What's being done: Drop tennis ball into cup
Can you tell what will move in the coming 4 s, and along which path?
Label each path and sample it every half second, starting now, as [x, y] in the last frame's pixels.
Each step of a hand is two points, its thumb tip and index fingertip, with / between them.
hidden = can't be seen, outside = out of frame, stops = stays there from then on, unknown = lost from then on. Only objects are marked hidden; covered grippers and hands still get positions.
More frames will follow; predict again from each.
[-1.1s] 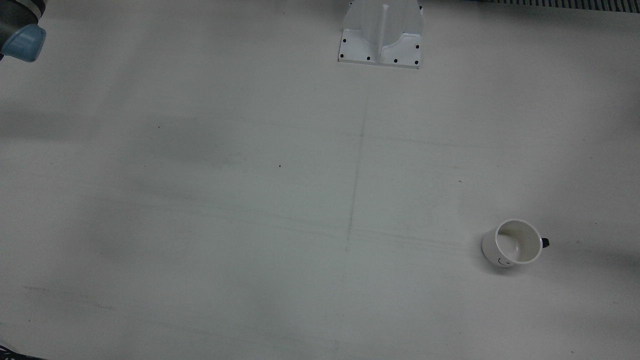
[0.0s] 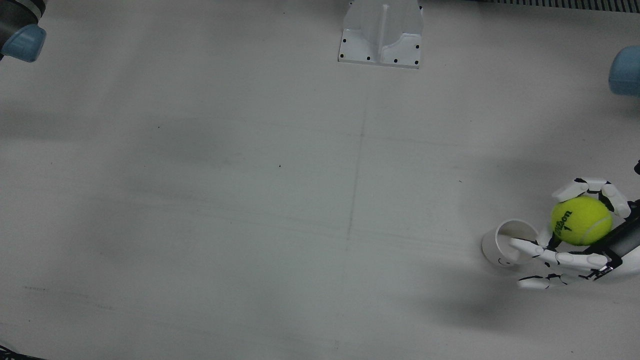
yellow tennis ball: [581, 220] [549, 211] [558, 214] [567, 218] [556, 226] [532, 239] [520, 244] [514, 245] [511, 246]
robot hand: [555, 197]/[512, 242] [527, 191]/[487, 235] [536, 196]/[501, 250] [545, 200]/[514, 264] [545, 202]/[525, 279] [541, 201]/[534, 294] outside outside outside

